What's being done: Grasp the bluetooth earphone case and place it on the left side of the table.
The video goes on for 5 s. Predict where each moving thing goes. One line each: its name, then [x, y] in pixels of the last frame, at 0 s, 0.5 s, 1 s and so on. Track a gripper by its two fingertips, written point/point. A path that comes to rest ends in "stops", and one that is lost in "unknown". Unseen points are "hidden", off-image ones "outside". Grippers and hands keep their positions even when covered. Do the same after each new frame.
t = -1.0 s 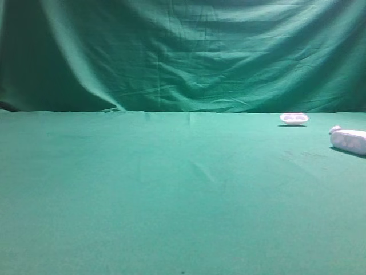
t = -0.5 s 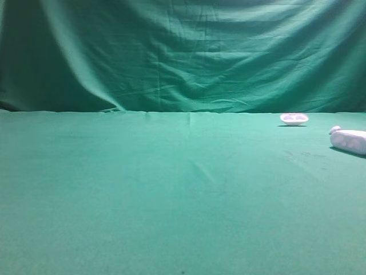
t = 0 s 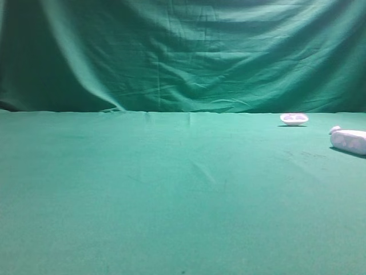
white earphone case: [351, 142] [351, 142] [351, 142] [351, 142] [351, 142] [351, 142] [351, 142] [309, 95] [204, 52] [109, 99] [41, 132]
black robot gripper: outside outside outside outside outside [334, 135]/[365, 131] [342, 148]/[365, 142] [297, 99]/[325, 96] [187, 52]/[220, 55] [91, 102]/[125, 102] [21, 129]/[74, 130]

